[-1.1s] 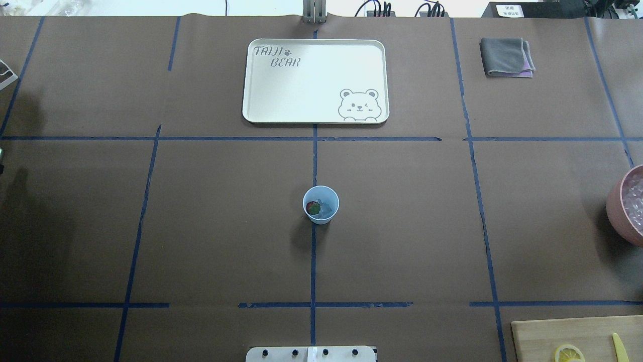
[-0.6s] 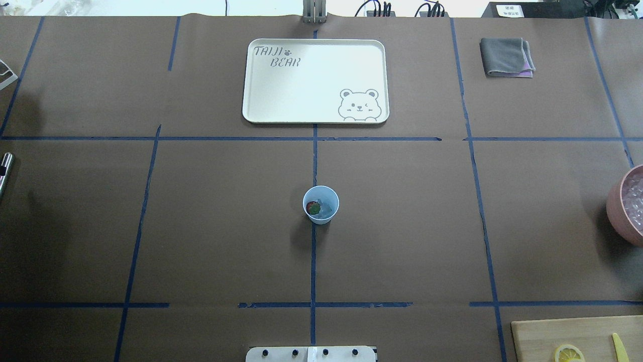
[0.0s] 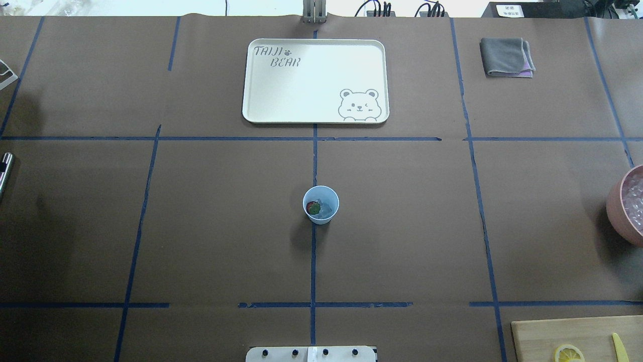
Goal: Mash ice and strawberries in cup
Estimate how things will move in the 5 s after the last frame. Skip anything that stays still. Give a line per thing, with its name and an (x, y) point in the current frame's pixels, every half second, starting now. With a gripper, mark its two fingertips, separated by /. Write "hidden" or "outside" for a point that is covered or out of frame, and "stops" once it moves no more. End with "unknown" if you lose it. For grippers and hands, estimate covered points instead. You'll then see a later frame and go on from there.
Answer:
robot's left gripper: outside/(6, 169) outside outside outside outside outside outside outside outside stops

